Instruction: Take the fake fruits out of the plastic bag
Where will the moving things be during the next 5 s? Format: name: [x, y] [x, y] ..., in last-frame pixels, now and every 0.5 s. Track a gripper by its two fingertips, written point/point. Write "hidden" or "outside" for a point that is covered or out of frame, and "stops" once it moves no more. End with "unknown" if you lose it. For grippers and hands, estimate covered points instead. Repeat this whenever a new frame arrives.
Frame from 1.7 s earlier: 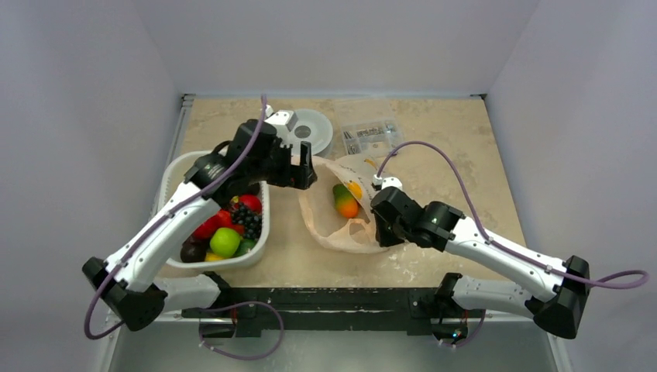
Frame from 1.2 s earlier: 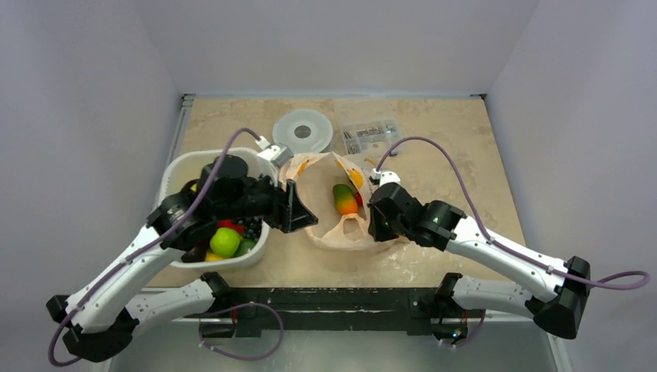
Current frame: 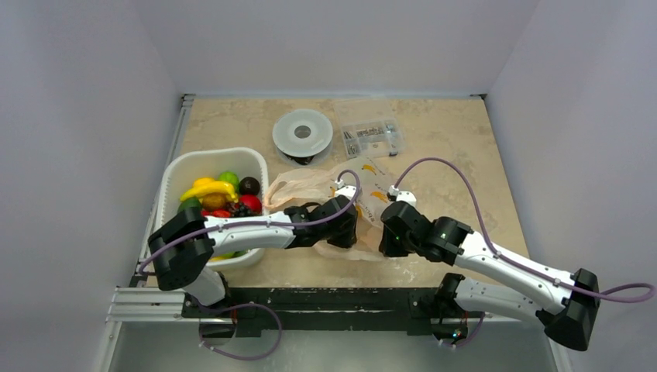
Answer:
green-orange mango: hidden hidden hidden hidden hidden hidden [280, 198] [264, 191] [248, 184] hidden hidden
robot's left gripper: [351, 238]/[355, 240] [338, 207]/[359, 212] [332, 205]/[356, 209] [340, 204]/[356, 207] [336, 207]/[353, 210] [326, 222]/[342, 228] [255, 210]/[274, 215] [233, 192]/[253, 191] [237, 192]/[256, 189] [242, 193]/[267, 190] [322, 217]/[339, 225]
robot's right gripper: [380, 248]/[382, 248] [378, 247]/[380, 247] [378, 245]/[379, 245] [378, 242]/[380, 242] [382, 234]/[383, 234] [380, 230]/[381, 230] [379, 229]/[380, 229] [379, 229]/[380, 229] [377, 225]/[379, 225] [379, 228]/[380, 228] [392, 246]/[394, 245]

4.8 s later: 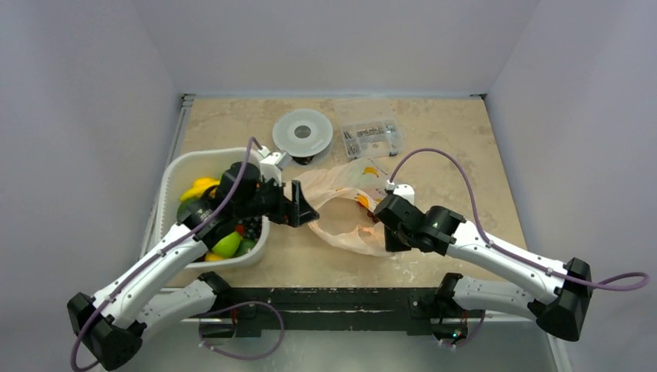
translucent peach plastic bag: [348, 207] [349, 212] [351, 213] [355, 213] [360, 213] [364, 211] [357, 216] [354, 218] stops
dark red grape bunch: [374, 213] [374, 216] [375, 217] hidden hidden [382, 212] [367, 218] [332, 213] [286, 201] [248, 199] [243, 221]
robot's left gripper: [298, 208]/[318, 214] [357, 226]/[367, 231] [362, 222]/[372, 224] [362, 218]/[386, 220] [379, 217]/[398, 218] [379, 216]/[380, 216] [364, 218]/[365, 218] [349, 207]/[350, 208] [291, 177]/[292, 178] [231, 186]/[233, 186] [209, 197]/[237, 196]

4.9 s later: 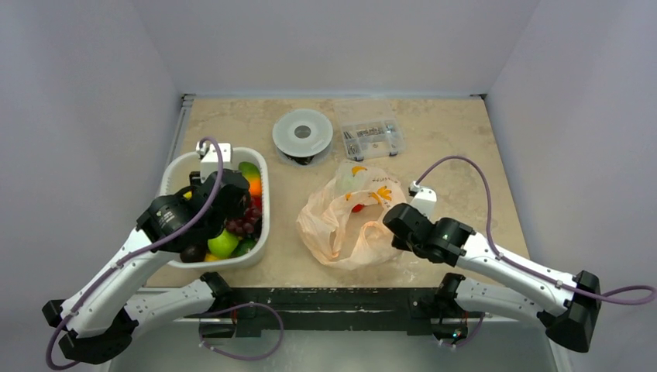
robot's left gripper: [214, 197]/[235, 197] [233, 196]/[262, 197] [262, 199]/[277, 199] [253, 206]/[266, 203] [292, 206]/[311, 205] [352, 220]/[360, 222] [351, 219]/[356, 220] [349, 205]/[364, 206] [350, 198]/[371, 200] [351, 199]/[366, 202] [355, 208]/[369, 213]

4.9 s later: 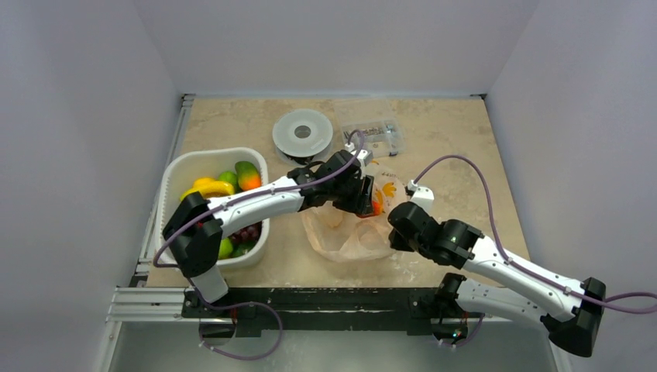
small red-orange fruit: [374, 207] [330, 196] hidden hidden hidden [212, 196] stops
robot's left gripper: [357, 206]/[371, 211] [316, 196]/[332, 202] [234, 196]/[254, 197] [203, 203]/[223, 198] [197, 211]/[234, 201] [283, 199]/[313, 203] [337, 212]/[364, 224] [341, 224]/[366, 232] [338, 210]/[362, 216] [349, 226]/[369, 230] [356, 217]/[372, 219]
robot's right gripper: [390, 236]/[392, 236] [391, 236]/[392, 236] [391, 236]/[392, 236] [390, 234]/[391, 234] [389, 233]/[391, 233] [392, 233]/[393, 234] [397, 255]/[402, 256] [393, 239]/[394, 239] [368, 196]/[369, 196] [389, 238]/[391, 238] [386, 238]/[387, 238]

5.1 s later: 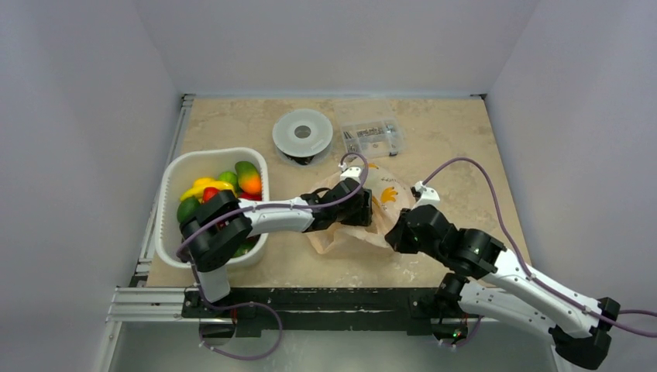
translucent peach plastic bag: [360, 209] [359, 204] [359, 204] [358, 206] [361, 208] [369, 215] [370, 218] [371, 219] [372, 219] [370, 212] [366, 211]
robot's left gripper: [355, 214]/[371, 216] [339, 207]/[363, 211] [336, 214]/[361, 222] [303, 218]/[329, 229] [303, 217]/[330, 226] [351, 220]/[368, 224] [357, 220]/[371, 221] [335, 218]/[354, 222] [332, 227]/[350, 233] [356, 222]/[368, 225] [353, 226]/[363, 227]
robot's right gripper: [386, 237]/[387, 237] [389, 239]/[405, 241] [369, 216]/[394, 212] [341, 200]/[353, 198] [361, 231]/[365, 231] [367, 238]/[375, 237] [365, 204]/[384, 202] [365, 215]/[394, 200] [377, 205]/[382, 202] [362, 187]/[364, 187] [361, 185]/[363, 185]

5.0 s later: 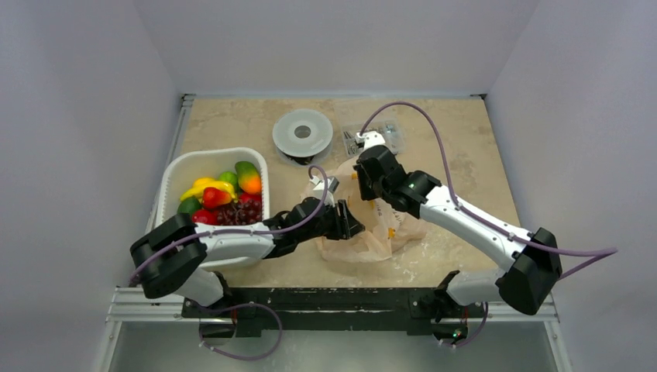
translucent peach plastic bag: [365, 211] [361, 209] [368, 206] [377, 207] [380, 210] [378, 213] [379, 214] [384, 216] [388, 217] stops
round green striped fruit: hidden hidden hidden hidden [378, 207] [375, 208] [380, 207] [385, 204] [390, 200] stops
robot's left gripper: [354, 226]/[363, 227] [358, 209]/[375, 209] [361, 201]/[386, 200] [380, 192]/[386, 192] [358, 203]/[360, 203] [346, 217]/[356, 221] [354, 205]/[378, 210] [371, 201]/[396, 205] [386, 211]/[395, 213] [376, 196]/[377, 196] [367, 213]/[371, 214]
robot's right gripper: [361, 185]/[362, 185] [358, 184]/[360, 184] [372, 178]/[373, 178] [377, 184]/[378, 184] [382, 198]/[383, 198] [379, 199]/[380, 199] [377, 200]/[379, 200] [389, 199]/[390, 199] [395, 199]/[396, 199] [395, 205]/[396, 205] [388, 203]/[414, 209]

